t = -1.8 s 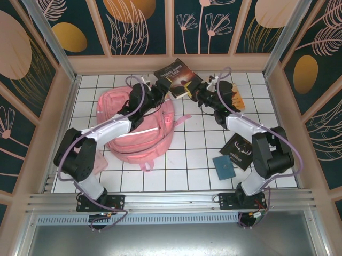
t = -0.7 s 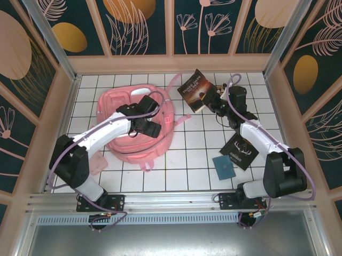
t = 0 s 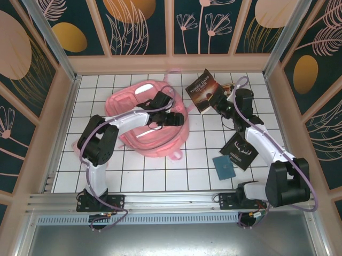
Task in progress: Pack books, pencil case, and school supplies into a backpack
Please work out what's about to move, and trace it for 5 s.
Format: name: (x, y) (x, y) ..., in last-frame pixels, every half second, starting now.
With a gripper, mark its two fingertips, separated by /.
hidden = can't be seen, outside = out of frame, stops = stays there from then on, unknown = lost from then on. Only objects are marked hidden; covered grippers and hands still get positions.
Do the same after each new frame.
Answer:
pink backpack: (148, 118) (150, 117) (150, 117) (149, 116) (149, 114) (149, 113) (150, 111) (153, 110) stops
dark brown Three Days to See book: (205, 91) (209, 92) (209, 92) (209, 93) (208, 95) (207, 103) (205, 111) (200, 108) (182, 113) hidden hidden
robot's left gripper: (173, 121)/(184, 120) (160, 117)/(172, 121) (164, 128)/(172, 134) (164, 130)/(170, 134) (164, 118)/(164, 119) (162, 103)/(162, 103) (163, 98)/(164, 98) (164, 92)/(165, 92) (165, 91)/(166, 91) (163, 89)/(164, 89) (160, 89)/(161, 89)
robot's right gripper: (210, 98)/(211, 98) (213, 98)/(214, 99) (213, 98)/(214, 99) (213, 98)/(214, 99) (214, 101)/(215, 102) (212, 101)/(213, 102) (210, 119)/(211, 120) (207, 115)/(208, 116) (185, 114)/(185, 115) (166, 101)/(167, 102) (169, 99)/(175, 107)

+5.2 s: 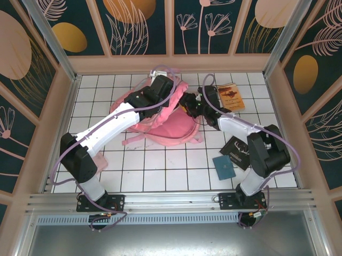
pink backpack: (154, 109) (146, 114) (142, 115) stops
black book with yellow Chinese title: (242, 149) (242, 149) (242, 146) (231, 135) (227, 131) (216, 127) (209, 125) (207, 125) (207, 124) (207, 124) (214, 118)
robot's left gripper: (160, 90)/(160, 90) (154, 105)/(154, 105) (152, 112)/(163, 114) (173, 109)/(183, 110) (197, 119)/(205, 118) (202, 125)/(210, 124) (197, 124)/(206, 124) (194, 121)/(203, 120) (196, 121)/(201, 121) (196, 121)/(201, 121) (184, 103)/(197, 101)
robot's right gripper: (177, 99)/(181, 104) (223, 107)/(232, 115) (235, 125)/(246, 135) (216, 113)/(225, 121) (237, 121)/(249, 132) (223, 125)/(232, 134) (218, 127)/(225, 132) (216, 128)/(222, 133) (216, 126)/(220, 129) (217, 124)/(217, 124) (220, 110)/(221, 110)

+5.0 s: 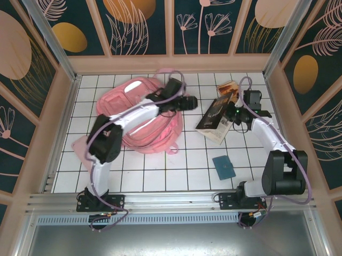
black book with yellow Chinese title: (214, 118) (192, 103) (182, 98) (177, 93) (172, 86) (166, 79) (169, 78) (186, 88) (199, 96) (199, 99) (198, 102)
robot's left gripper: (185, 104)/(197, 102) (170, 101)/(182, 97) (174, 98)/(180, 94) (174, 92)/(175, 91) (163, 78)/(163, 77) (159, 75)/(159, 73) (158, 79)/(158, 72) (145, 108)/(157, 102) (163, 121)/(172, 123) (168, 127)/(171, 128) (164, 110)/(165, 110)
robot's right gripper: (221, 110)/(221, 111) (203, 97)/(203, 97) (192, 97)/(192, 97) (193, 91)/(200, 95) (181, 93)/(184, 102) (175, 84)/(174, 93) (179, 83)/(179, 85) (198, 90)/(199, 92) (206, 99)/(208, 100) (208, 100)/(209, 102) (210, 104)/(212, 105)

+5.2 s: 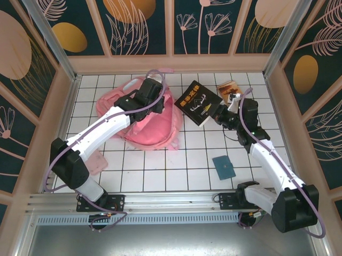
black book with yellow Chinese title: (198, 103) (176, 115) (154, 103) (151, 103) (149, 102) hidden hidden hidden hidden hidden hidden
orange paperback book: (233, 95) (233, 95) (233, 95) (233, 95) (233, 95) (233, 95) (233, 95) (231, 103) (223, 118) (222, 121) (219, 121)
robot's left gripper: (158, 98)/(158, 98) (159, 91)/(160, 91) (161, 91)/(162, 91) (161, 90)/(161, 90) (159, 89)/(160, 89) (159, 101)/(161, 101) (150, 110)/(166, 109) (151, 105)/(168, 104) (163, 100)/(179, 100) (193, 106)/(204, 106) (211, 113)/(217, 112)
robot's right gripper: (207, 107)/(208, 108) (187, 116)/(188, 117) (163, 103)/(164, 105) (150, 96)/(153, 102) (158, 101)/(162, 108) (201, 95)/(208, 103) (224, 91)/(235, 99) (222, 97)/(233, 104) (212, 116)/(223, 123) (226, 117)/(234, 122) (225, 119)/(230, 122)

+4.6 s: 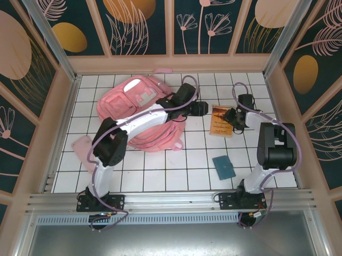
orange paperback book: (222, 121) (219, 121) (217, 120) (216, 115) (202, 105) (185, 97) (176, 87) (182, 86) (188, 85) (196, 88) (200, 91)
robot's left gripper: (198, 107)/(208, 107) (212, 116)/(217, 115) (213, 120)/(215, 120) (209, 116)/(216, 116) (178, 94)/(191, 91) (182, 98)/(188, 95) (175, 87)/(176, 85) (166, 76)/(166, 74) (160, 82)/(164, 73) (156, 104)/(169, 103) (156, 120)/(166, 124)
robot's right gripper: (226, 117)/(233, 122) (225, 119)/(230, 122) (224, 119)/(227, 121) (225, 111)/(225, 111) (212, 97)/(212, 97) (197, 96)/(197, 96) (191, 94)/(197, 100) (176, 85)/(176, 94) (181, 86)/(182, 88) (205, 93)/(207, 95) (207, 95)/(208, 97)

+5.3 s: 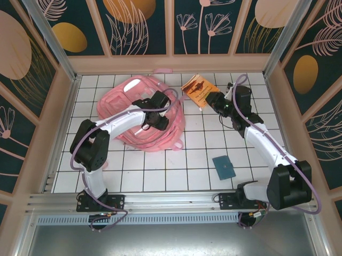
pink backpack: (141, 113) (141, 111) (141, 110) (146, 108) (152, 106) stops
orange paperback book: (200, 91) (201, 94) (177, 109) hidden hidden hidden hidden hidden hidden hidden hidden
robot's left gripper: (160, 121)/(166, 123) (156, 104)/(156, 104) (152, 93)/(152, 93) (157, 90)/(157, 90) (163, 84)/(163, 84) (171, 84)/(178, 85) (142, 111)/(154, 106) (141, 135)/(150, 128) (141, 137)/(146, 131) (140, 138)/(144, 131) (144, 129)/(144, 129)
robot's right gripper: (207, 96)/(208, 97) (208, 98)/(210, 100) (186, 111)/(188, 112) (163, 97)/(165, 98) (168, 96)/(175, 103) (195, 108)/(203, 112) (170, 138)/(179, 137) (172, 130)/(181, 133) (175, 126)/(182, 130) (175, 126)/(182, 130) (176, 124)/(185, 127)

